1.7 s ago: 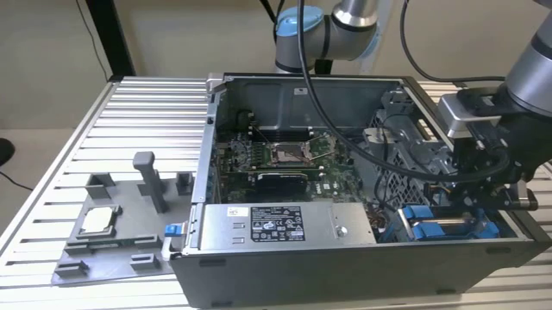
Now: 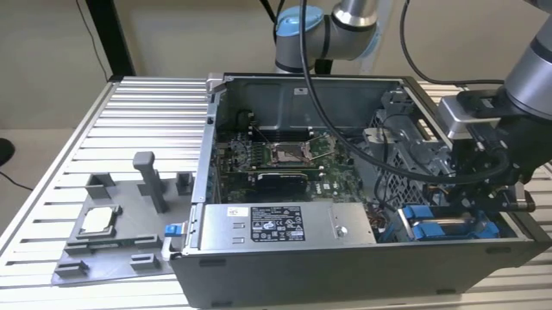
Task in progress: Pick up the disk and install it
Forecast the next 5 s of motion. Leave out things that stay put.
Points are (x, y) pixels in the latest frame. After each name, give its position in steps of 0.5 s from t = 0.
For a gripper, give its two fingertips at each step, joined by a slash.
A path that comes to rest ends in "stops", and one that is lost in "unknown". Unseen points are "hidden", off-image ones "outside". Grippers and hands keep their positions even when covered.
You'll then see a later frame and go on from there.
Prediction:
gripper: (457, 203)/(457, 203) (457, 203)/(457, 203) (455, 205)/(455, 205) (455, 205)/(455, 205) (446, 176)/(474, 227) (450, 170)/(480, 221) (458, 160)/(489, 211) stops

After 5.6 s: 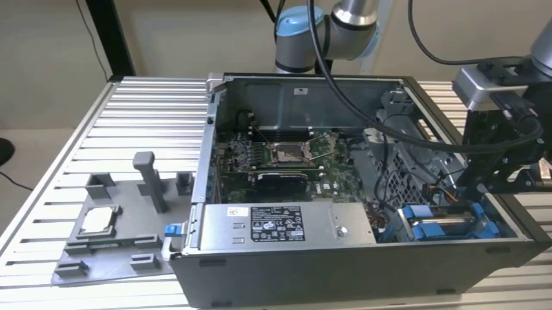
gripper: (459, 158)/(492, 210) (463, 158)/(496, 210) (469, 158)/(504, 209) (467, 159)/(500, 210) (472, 158)/(505, 208) (470, 157)/(502, 208) (467, 159)/(498, 210) (466, 161)/(496, 212) (465, 163)/(494, 213) (464, 163)/(492, 214) (471, 192)/(471, 192)

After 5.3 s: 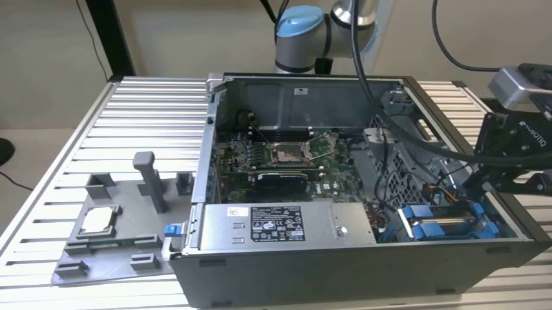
gripper: (473, 189)/(473, 189) (470, 184)/(470, 184) (456, 185)/(456, 185) (447, 187)/(447, 187) (446, 189)/(446, 189) (446, 190)/(446, 190) (446, 191)/(446, 191) (447, 193)/(447, 193) (445, 193)/(445, 193) stops

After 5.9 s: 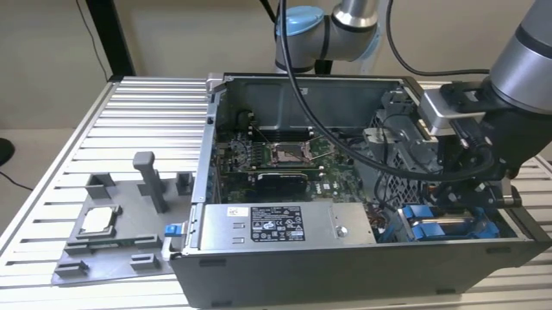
gripper: (445, 198)/(445, 198) (445, 198)/(445, 198) (445, 199)/(445, 199) (445, 200)/(445, 200) (444, 201)/(444, 201) (443, 201)/(443, 201) (444, 202)/(444, 202) (443, 203)/(443, 203) (442, 204)/(442, 204) (442, 204)/(442, 204) (433, 174)/(461, 228)

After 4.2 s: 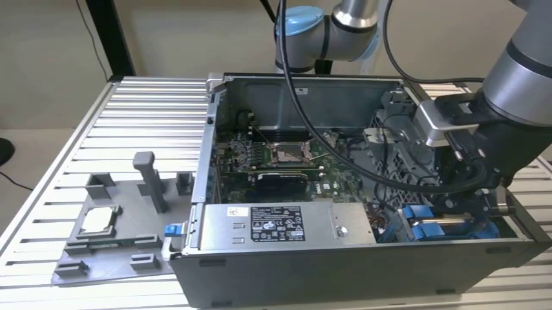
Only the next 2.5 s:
gripper: (442, 204)/(442, 204) (442, 204)/(442, 204) (433, 174)/(462, 227) (440, 163)/(471, 217) (447, 152)/(481, 207) (448, 151)/(482, 206)

